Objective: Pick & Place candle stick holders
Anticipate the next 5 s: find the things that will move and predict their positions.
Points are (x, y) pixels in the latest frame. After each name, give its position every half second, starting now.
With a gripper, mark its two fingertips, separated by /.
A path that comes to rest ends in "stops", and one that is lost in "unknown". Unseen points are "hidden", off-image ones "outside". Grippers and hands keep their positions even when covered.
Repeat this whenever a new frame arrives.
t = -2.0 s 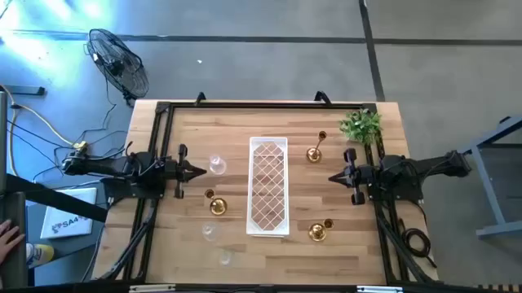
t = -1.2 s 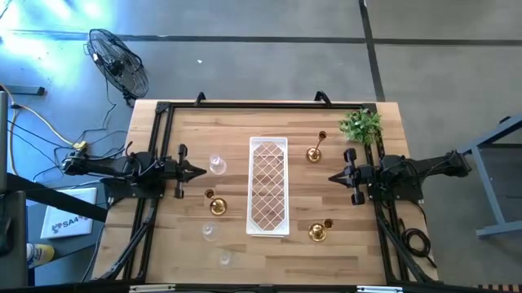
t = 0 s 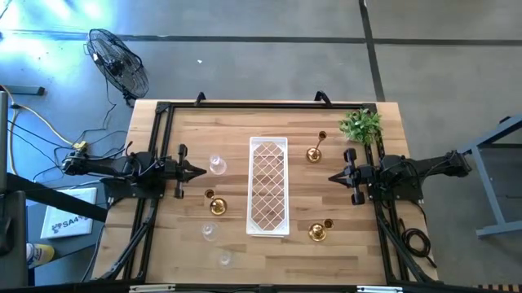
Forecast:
robot's right gripper: (328, 179)/(328, 179) (328, 179)/(328, 179) (328, 179)/(328, 179) (329, 172)/(329, 172) (328, 164)/(328, 162) (325, 162)/(330, 149) (322, 161)/(330, 149) (321, 156)/(330, 145) (317, 157)/(327, 146) (316, 152)/(326, 141) (315, 147)/(325, 137)

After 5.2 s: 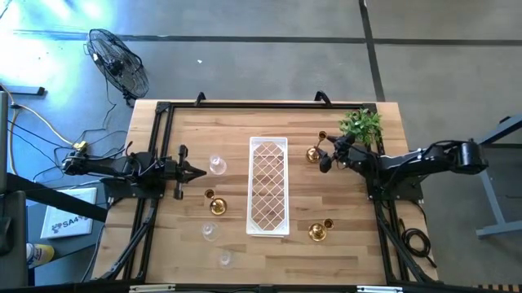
brass candlestick holder: (316, 148) (316, 148) (317, 147) (317, 146) (318, 140) (310, 130) (285, 124) (268, 130) (262, 137) stops
robot's right gripper: (314, 146)/(324, 136) (313, 147)/(319, 139) (315, 144)/(315, 144) (312, 146)/(312, 146) (313, 140)/(313, 140) (310, 128)/(310, 128) (279, 124)/(279, 123) (262, 132)/(262, 132) (258, 137)/(258, 137) stops

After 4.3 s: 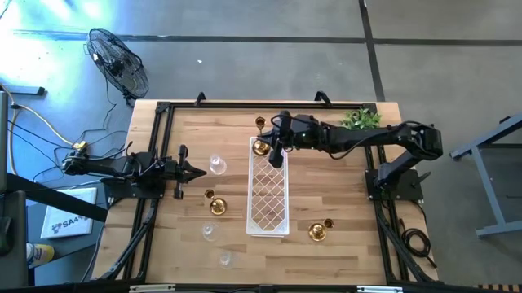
robot's right gripper: (257, 138)/(258, 137) (258, 137)/(258, 136) (257, 137)/(257, 137) (255, 139)/(255, 138) (253, 140)/(254, 137) (252, 141)/(256, 130) (252, 145)/(257, 129) (259, 147)/(265, 131) (267, 172)/(269, 153) (268, 178)/(270, 159) (268, 178)/(270, 160)

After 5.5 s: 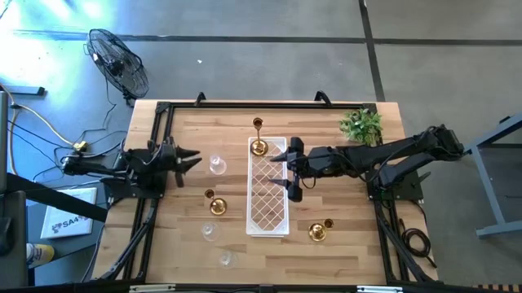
robot's left gripper: (200, 152)/(201, 159) (197, 149)/(202, 161) (203, 156)/(206, 170) (206, 158)/(209, 172) (206, 158)/(210, 170) (208, 157)/(213, 169) (209, 155)/(214, 168) (209, 154)/(214, 166) (210, 153)/(215, 165) stops

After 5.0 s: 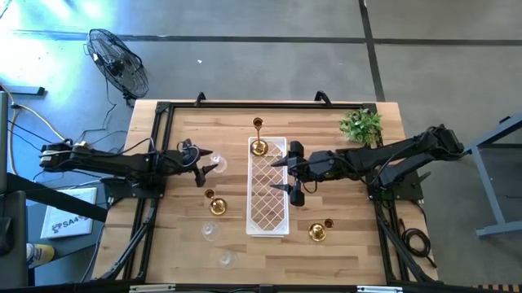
robot's right gripper: (270, 185)/(271, 167) (270, 185)/(271, 167) (270, 185)/(271, 167) (271, 185)/(271, 167) (271, 185)/(271, 167) (271, 187)/(271, 169) (274, 191)/(274, 173) (277, 203)/(275, 184) (277, 204)/(275, 185) (277, 204)/(275, 185) (271, 190)/(273, 171)

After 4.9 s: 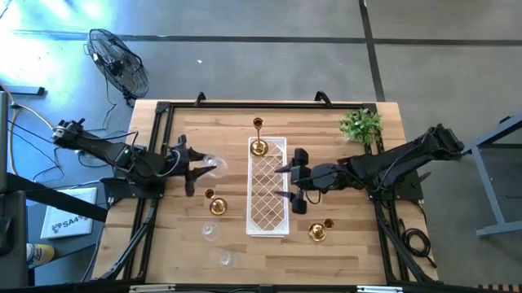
clear glass candle holder: (215, 166) (224, 171) (231, 176) (238, 179) (248, 179) (252, 180) (252, 182) stops
robot's left gripper: (215, 159)/(216, 167) (223, 165)/(224, 174) (231, 170)/(232, 179) (236, 175)/(237, 184) (249, 173)/(249, 182) (255, 176)/(255, 185) stops
robot's right gripper: (273, 191)/(275, 172) (255, 192)/(257, 173) (248, 187)/(249, 168) (248, 187)/(248, 168) (249, 189)/(248, 170) (250, 193)/(248, 174) (251, 197)/(247, 178) (251, 195)/(247, 177) (241, 202)/(237, 184) stops

